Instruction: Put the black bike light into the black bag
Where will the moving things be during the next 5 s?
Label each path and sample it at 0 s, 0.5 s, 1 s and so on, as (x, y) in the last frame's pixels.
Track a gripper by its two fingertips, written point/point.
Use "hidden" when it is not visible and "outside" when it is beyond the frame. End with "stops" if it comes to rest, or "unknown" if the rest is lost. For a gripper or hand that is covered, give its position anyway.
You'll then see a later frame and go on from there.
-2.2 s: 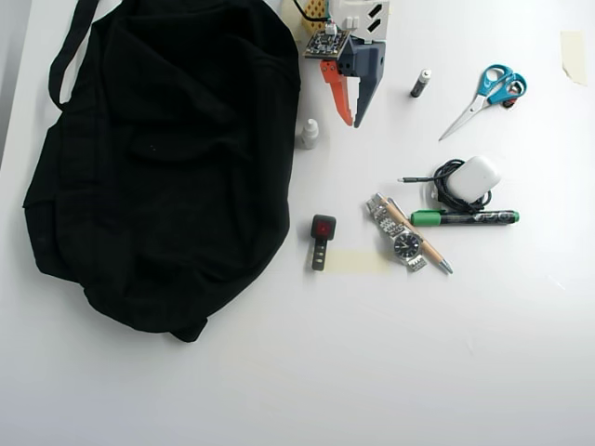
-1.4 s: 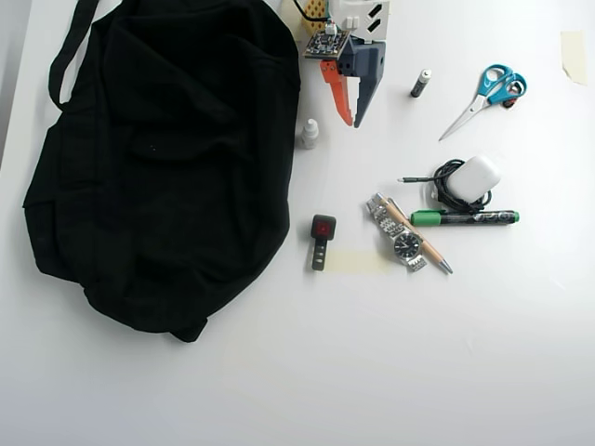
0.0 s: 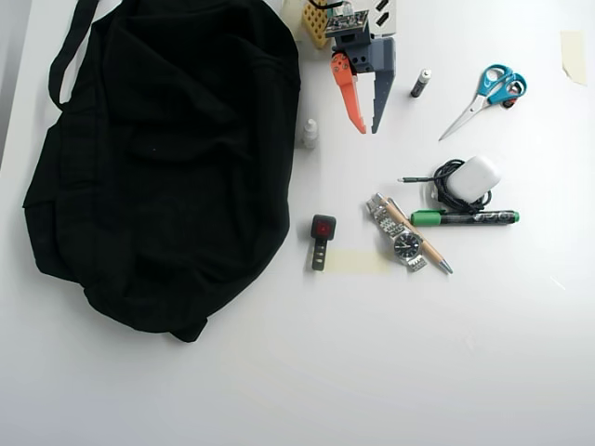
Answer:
black bike light with red lens: (322, 240) (322, 240) (322, 240) (322, 240) (322, 239) (317, 235) (310, 230) stops
gripper with orange and grey fingers: (363, 133)/(374, 133) (367, 148)/(382, 147) (366, 168)/(385, 168) (309, 194)/(365, 192) (287, 211)/(349, 213) (288, 221)/(345, 222) (291, 225)/(348, 227) (298, 222)/(353, 230) (304, 209)/(352, 230) (293, 202)/(343, 230) (287, 205)/(335, 237)

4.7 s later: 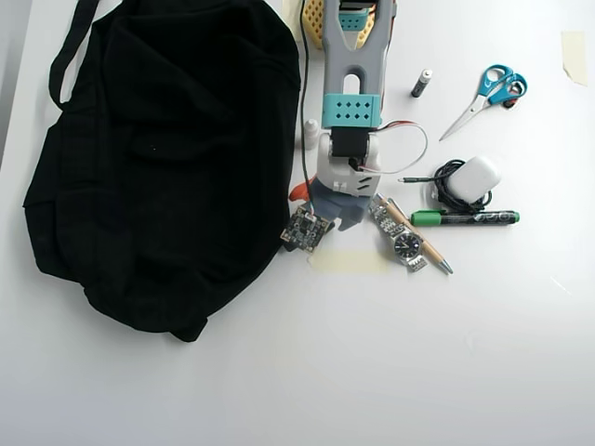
black bike light with red lens: (310, 230) (310, 230) (310, 230) (310, 230) (309, 231) (308, 232) (308, 232) (312, 233) (322, 218) (271, 178) (220, 138)
gripper with orange and grey fingers: (289, 199)/(339, 230) (286, 209)/(332, 241) (286, 210)/(331, 240) (285, 206)/(328, 236) (292, 211)/(327, 237) (299, 216)/(326, 238) (306, 221)/(324, 240) (311, 221)/(330, 241) (323, 212)/(343, 231) (270, 176)/(292, 195) (218, 140)/(242, 159)

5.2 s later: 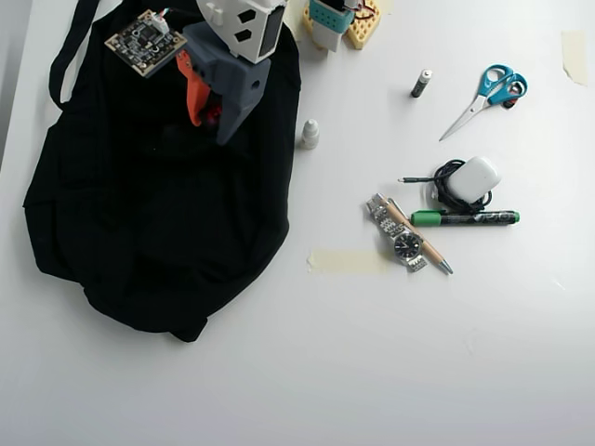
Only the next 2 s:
black bike light with red lens: (200, 122) (171, 132) (161, 137) (170, 134) (170, 134)
gripper with orange and grey fingers: (197, 125)/(221, 144) (172, 133)/(188, 152) (174, 112)/(190, 133) (249, 87)/(266, 103) (319, 107)/(326, 110)

